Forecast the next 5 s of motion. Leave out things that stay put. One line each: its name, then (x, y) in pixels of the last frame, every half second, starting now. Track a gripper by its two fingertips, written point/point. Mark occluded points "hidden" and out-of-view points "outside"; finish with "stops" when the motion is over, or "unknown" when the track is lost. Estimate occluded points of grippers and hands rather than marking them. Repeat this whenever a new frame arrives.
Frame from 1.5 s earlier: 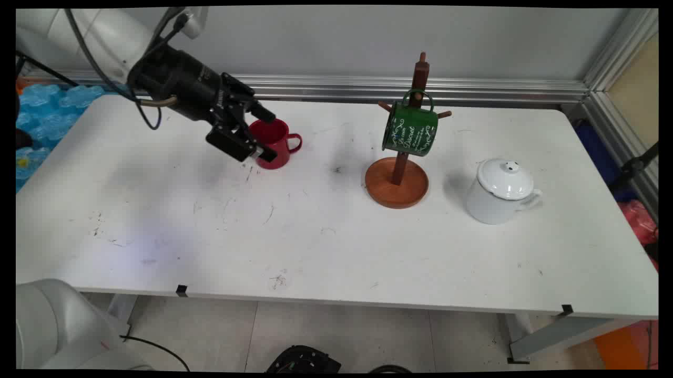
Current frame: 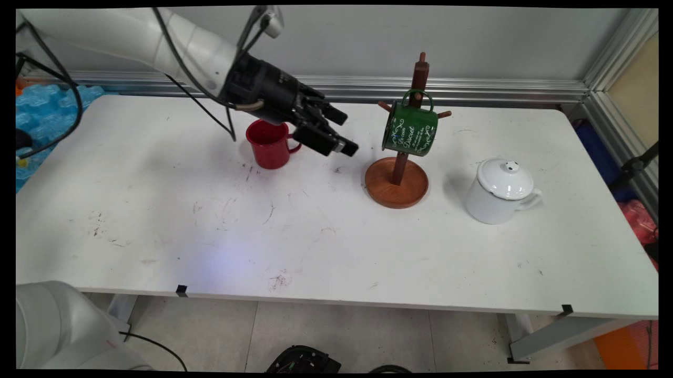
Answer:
green mug with white lettering: (411, 127) (411, 127) (411, 127) (412, 127) (414, 126) (421, 125) (430, 125) (434, 129) (419, 133) (404, 136) (377, 135)
black robot gripper: (355, 150)/(346, 119) (383, 148)/(369, 120) (402, 148)/(387, 123) (415, 144)/(403, 127) (421, 138)/(414, 131) (423, 136)/(417, 130) (430, 138)/(423, 132) (431, 144)/(425, 136) (414, 149)/(410, 140) (398, 154)/(394, 145) (371, 153)/(369, 144)

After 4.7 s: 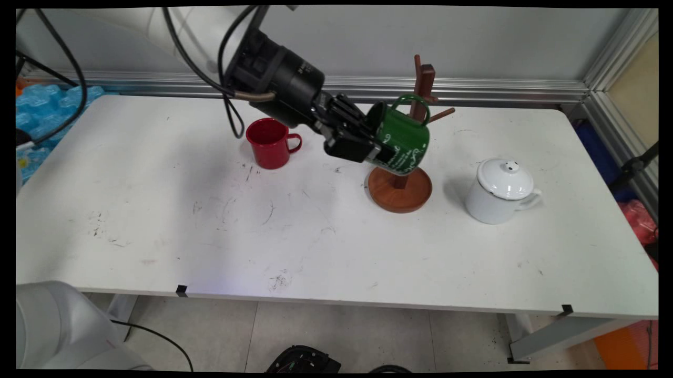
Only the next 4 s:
green mug with white lettering: (399, 138) (367, 134) (336, 131) (317, 144) (298, 157) (281, 171) (274, 184) (269, 194) (272, 198)
black robot gripper: (392, 155)/(389, 146) (361, 152)/(359, 143) (330, 148)/(329, 139) (311, 161)/(311, 152) (292, 174)/(292, 166) (275, 187)/(276, 179) (267, 200)/(269, 192) (262, 209)/(265, 200) (262, 215)/(266, 206)

